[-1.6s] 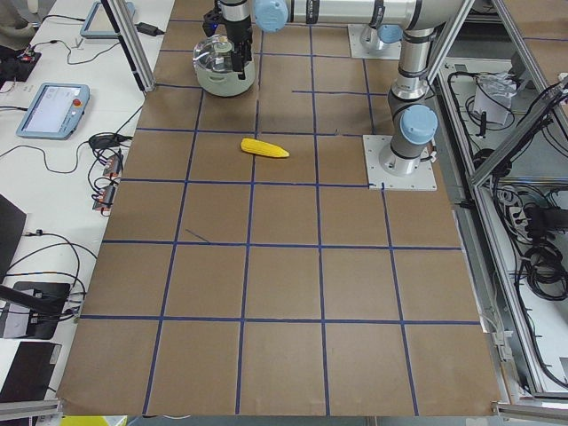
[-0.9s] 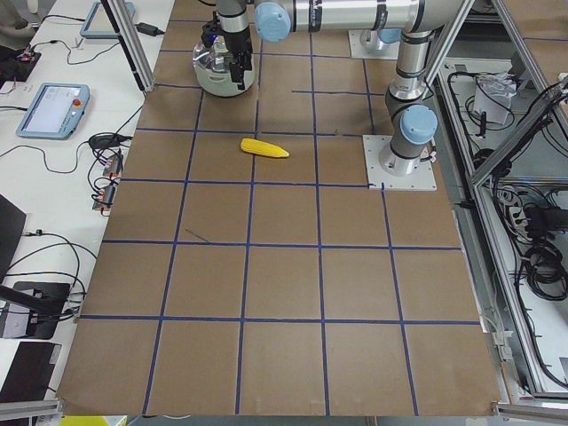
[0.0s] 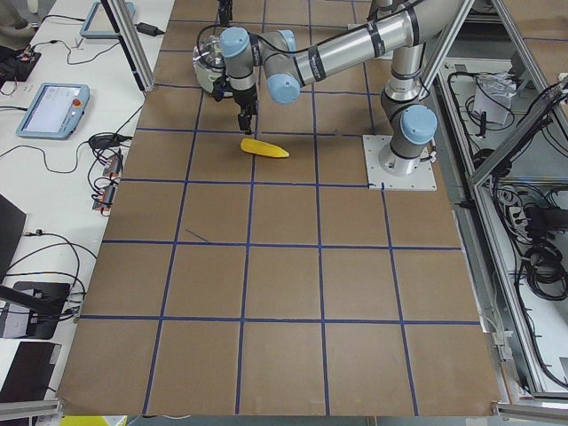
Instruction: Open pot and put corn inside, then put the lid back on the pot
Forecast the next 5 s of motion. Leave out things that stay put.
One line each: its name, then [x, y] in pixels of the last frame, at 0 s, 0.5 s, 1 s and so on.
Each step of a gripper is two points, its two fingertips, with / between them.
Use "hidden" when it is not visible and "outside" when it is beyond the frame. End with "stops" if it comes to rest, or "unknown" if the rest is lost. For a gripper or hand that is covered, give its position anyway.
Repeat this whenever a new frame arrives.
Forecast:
yellow corn cob: [264, 148] [264, 148] [264, 148] [264, 148] [264, 147] [253, 115] [241, 83] [231, 56] [227, 55] [222, 54] [222, 60]
glass pot lid: [222, 51] [222, 51] [222, 51] [220, 43] [217, 31] hidden hidden hidden hidden hidden hidden
left gripper: [225, 28]/[225, 21] [224, 36]/[224, 30] [222, 45]/[222, 39] [219, 39]/[219, 34] [217, 27]/[217, 23] outside outside outside outside outside outside
right gripper: [248, 134]/[247, 124] [252, 142]/[252, 132] [256, 150]/[257, 141] [256, 150]/[257, 142] [253, 148]/[255, 141] [242, 117]/[243, 110] [231, 85]/[231, 80] [221, 59]/[221, 53] [217, 58]/[217, 52] [214, 58]/[214, 52] [209, 61]/[209, 54]

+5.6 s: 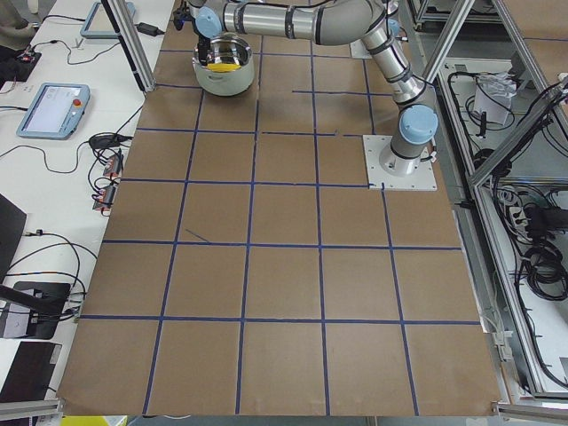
glass pot lid: hidden hidden [225, 31] [223, 38] [221, 48] stops
left gripper: outside outside [224, 27]/[224, 23] [222, 34]/[222, 30] [221, 43]/[221, 40] [221, 47]/[221, 42] [221, 47]/[221, 42] [222, 46]/[222, 40] [222, 36]/[222, 30] [223, 26]/[223, 20] outside
right gripper: [203, 65]/[204, 57] [219, 69]/[219, 61] [234, 73]/[234, 65] [239, 75]/[239, 67] stops

